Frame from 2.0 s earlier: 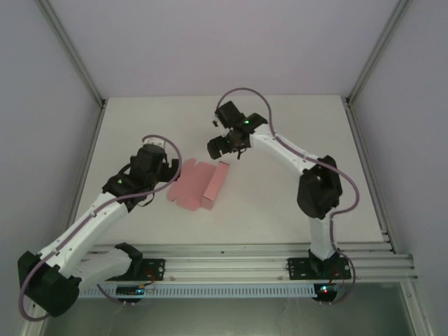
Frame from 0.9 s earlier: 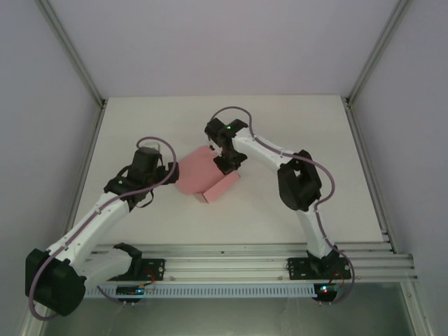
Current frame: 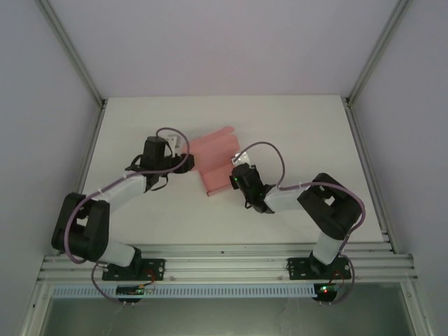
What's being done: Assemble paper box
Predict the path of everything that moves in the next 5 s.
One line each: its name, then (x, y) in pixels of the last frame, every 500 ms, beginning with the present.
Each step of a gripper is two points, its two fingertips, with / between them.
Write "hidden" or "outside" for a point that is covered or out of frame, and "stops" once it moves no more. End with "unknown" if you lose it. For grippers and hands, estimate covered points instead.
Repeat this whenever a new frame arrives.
pink paper box: (216, 162) (220, 160) (225, 162) (227, 169) (228, 167) (231, 163) (234, 158) (233, 169) (231, 179) (228, 187) (230, 192)
robot's left gripper: (181, 157)/(193, 157) (196, 154)/(197, 154) (203, 150)/(203, 150) (206, 155)/(206, 156) (206, 154)/(206, 155) (213, 142)/(214, 142) (217, 145)/(218, 145) (217, 154)/(219, 155) (213, 166)/(226, 170) (198, 172)/(219, 175) (188, 182)/(207, 175)
robot's right gripper: (239, 164)/(240, 164) (238, 168)/(246, 166) (250, 151)/(272, 144) (246, 150)/(258, 139) (249, 152)/(250, 152) (253, 147)/(253, 147) (254, 148)/(254, 148) (252, 162)/(252, 162) (251, 171)/(252, 171) (248, 175)/(249, 175) (250, 184)/(252, 183)

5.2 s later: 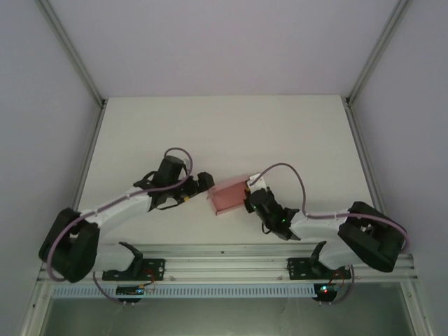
pink paper box: (230, 195) (235, 190) (238, 186) (237, 183) (235, 183) (234, 183) (239, 176) (249, 166) (250, 168) (246, 176) (242, 174)
robot's left gripper: (195, 191)/(213, 182) (207, 198)/(219, 192) (216, 188)/(222, 186) (216, 181)/(220, 179) (216, 181)/(218, 180) (216, 181)/(219, 179) (203, 166)/(217, 164) (215, 158)/(233, 177) (226, 167)/(235, 192) (231, 169)/(236, 187) (229, 171)/(232, 181)
robot's right gripper: (249, 186)/(251, 185) (258, 189)/(269, 186) (266, 176)/(290, 176) (259, 173)/(277, 178) (248, 172)/(260, 179) (242, 174)/(248, 178) (249, 168)/(253, 173) (260, 159)/(264, 167) (260, 166)/(263, 175) (253, 168)/(257, 178) (252, 163)/(261, 182)

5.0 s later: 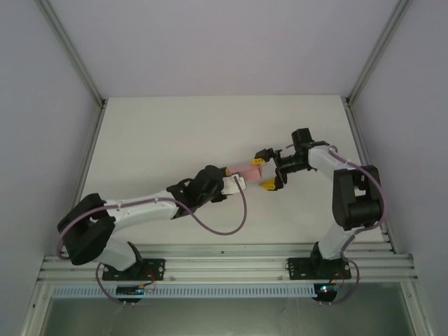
pink paper box: (242, 174) (234, 187) (229, 194) (227, 194) (227, 193) (226, 191) (225, 190) (224, 190) stops
robot's left gripper: (229, 171)/(232, 181) (219, 183)/(221, 193) (219, 189)/(220, 198) (218, 190)/(219, 199) (217, 189)/(219, 198) (217, 187)/(220, 196) (216, 178)/(223, 193) (202, 169)/(217, 188) (190, 175)/(201, 184) (197, 179)/(201, 182) (201, 181)/(201, 181)
robot's right gripper: (252, 163)/(260, 182) (279, 148)/(298, 156) (245, 181)/(256, 164) (242, 183)/(249, 172) (245, 176)/(246, 176) (244, 174)/(244, 174) (245, 174)/(245, 174) (243, 175)/(244, 175) stops

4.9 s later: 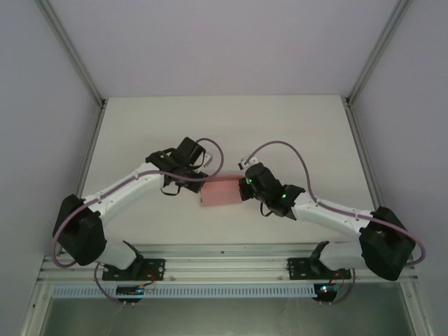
pink paper box: (223, 191) (221, 192) (221, 194) (221, 198) (218, 201) (216, 202) (217, 202) (218, 202) (220, 205) (224, 210) (226, 211)
robot's left gripper: (200, 180)/(200, 180) (202, 182)/(202, 182) (202, 187)/(202, 187) (202, 191)/(202, 191) (195, 193)/(195, 193) (196, 193)/(196, 193) (195, 192)/(195, 192) (195, 192)/(196, 192) (182, 198)/(204, 203) (193, 202)/(216, 209) (190, 206)/(206, 206)
robot's right gripper: (242, 177)/(242, 177) (242, 179)/(242, 178) (242, 181)/(242, 181) (241, 183)/(242, 182) (237, 186)/(237, 186) (235, 187)/(237, 186) (230, 190)/(249, 182) (233, 184)/(245, 181) (235, 187)/(245, 185) (233, 189)/(242, 187) (234, 190)/(242, 189)

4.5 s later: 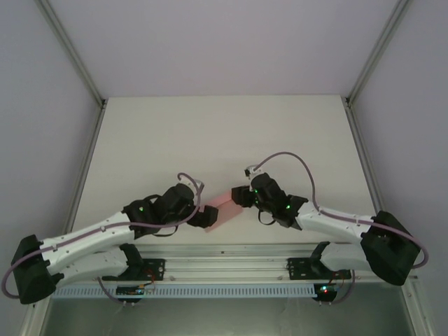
pink paper box: (224, 210) (226, 211) (229, 211) (232, 210) (235, 208) (234, 208) (232, 209) (231, 209) (231, 210) (231, 210) (230, 201)
robot's left gripper: (193, 202)/(215, 209) (190, 206)/(206, 206) (203, 210)/(215, 214) (217, 209)/(232, 216) (213, 205)/(230, 212) (190, 193)/(215, 199) (194, 203)/(215, 212) (208, 207)/(228, 218) (190, 191)/(214, 199) (165, 169)/(189, 166) (159, 177)/(182, 172)
robot's right gripper: (233, 189)/(242, 187) (234, 190)/(242, 189) (236, 190)/(243, 188) (237, 186)/(244, 183) (240, 184)/(247, 181) (242, 188)/(251, 185) (241, 187)/(248, 185) (243, 185)/(250, 183) (243, 185)/(254, 183) (231, 201)/(235, 176) (235, 215)/(227, 200)

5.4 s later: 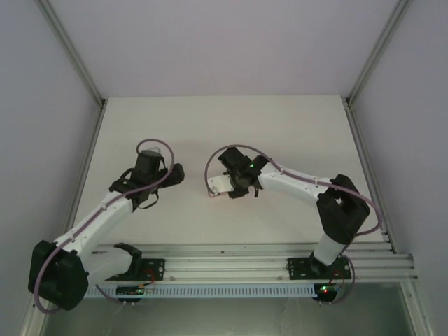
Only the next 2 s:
pink paper box: (228, 184) (230, 167) (231, 171) stops
robot's left gripper: (154, 174)/(178, 168) (148, 177)/(172, 171) (144, 176)/(168, 170) (116, 172)/(141, 164) (119, 163)/(144, 159)
robot's right gripper: (230, 188)/(227, 178) (229, 168)/(229, 155) (232, 178)/(236, 152) (294, 159)/(319, 154) (296, 163)/(320, 163)

